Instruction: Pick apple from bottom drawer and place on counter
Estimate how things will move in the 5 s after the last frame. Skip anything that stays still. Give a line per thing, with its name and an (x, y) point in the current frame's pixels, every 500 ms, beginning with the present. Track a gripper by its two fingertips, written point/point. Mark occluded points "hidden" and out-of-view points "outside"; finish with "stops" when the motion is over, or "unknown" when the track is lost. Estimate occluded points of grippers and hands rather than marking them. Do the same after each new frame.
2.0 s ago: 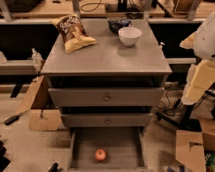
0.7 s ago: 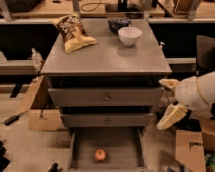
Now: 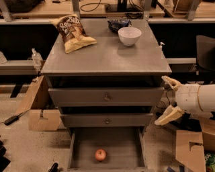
robot gripper with yellow fingers: (162, 77)/(156, 123) (158, 79)/(152, 124) (149, 88)/(144, 131) (138, 101)/(134, 140) (126, 113)/(124, 149) (124, 116)/(122, 151) (117, 126)/(117, 160) (113, 133)/(114, 165) (110, 136)/(110, 166) (107, 133)/(106, 161) (102, 137)/(101, 165)

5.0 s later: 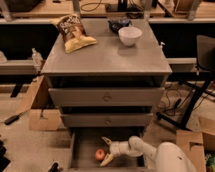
red apple: (100, 155) (100, 155) (100, 155) (99, 152) (98, 151) (99, 152) (100, 152) (110, 148) (120, 141) (129, 132) (132, 128)
robot gripper with yellow fingers: (102, 137)/(101, 165) (101, 137)/(100, 165) (99, 137)/(98, 164) (97, 142)/(97, 159) (96, 144)/(96, 158) (96, 145)/(96, 158) (97, 145)/(97, 159) (106, 141)/(108, 156) (116, 134)/(119, 150) (124, 124)/(128, 140) (127, 120)/(131, 137)

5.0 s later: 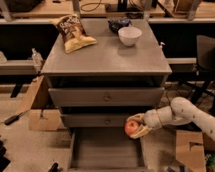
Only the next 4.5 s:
red apple: (132, 128) (131, 121) (130, 107) (131, 83) (132, 60) (134, 44) (137, 41) (138, 48) (139, 51) (139, 52)
robot gripper with yellow fingers: (127, 120)/(131, 137) (125, 113)/(129, 129) (125, 98)/(128, 115) (126, 75)/(127, 92) (128, 51)/(126, 68) (130, 35)/(127, 51) (134, 33)/(129, 46) (135, 41)/(131, 53) (137, 44)/(131, 57) (138, 47)/(132, 59)

